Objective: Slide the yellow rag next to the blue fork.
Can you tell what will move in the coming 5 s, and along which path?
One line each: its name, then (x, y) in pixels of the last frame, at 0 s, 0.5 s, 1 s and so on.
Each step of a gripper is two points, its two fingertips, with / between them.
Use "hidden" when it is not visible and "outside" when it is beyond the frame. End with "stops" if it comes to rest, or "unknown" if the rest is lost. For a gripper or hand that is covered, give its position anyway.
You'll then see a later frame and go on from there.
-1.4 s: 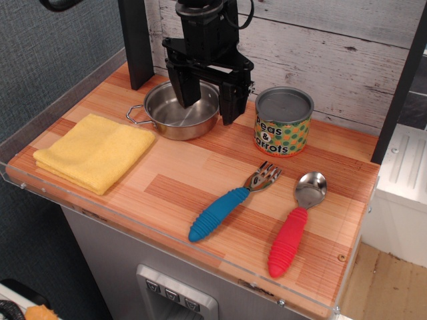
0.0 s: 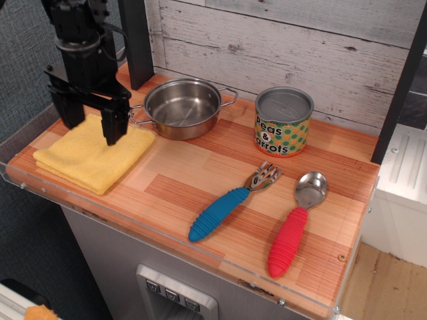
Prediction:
yellow rag: (95, 152) (96, 152) (98, 153) (101, 155) (113, 161) (136, 172) (151, 178) (163, 181) stops
black robot gripper: (73, 127)/(113, 144) (79, 139)/(105, 150) (85, 150)/(97, 155) (90, 157)/(96, 160) (103, 163)/(109, 166) (125, 175)/(132, 177) (141, 179)/(148, 182) (153, 182)/(161, 184) (149, 170)/(158, 173) (143, 148)/(175, 157) (142, 124)/(183, 135)

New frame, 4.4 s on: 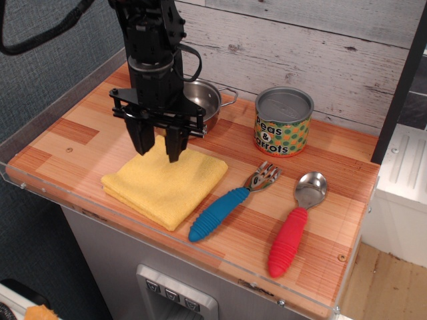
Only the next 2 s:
black robot gripper: (143, 153)/(173, 161) (142, 129)/(182, 139) (125, 107)/(170, 118) (90, 89)/(134, 98) (83, 76)/(124, 86)

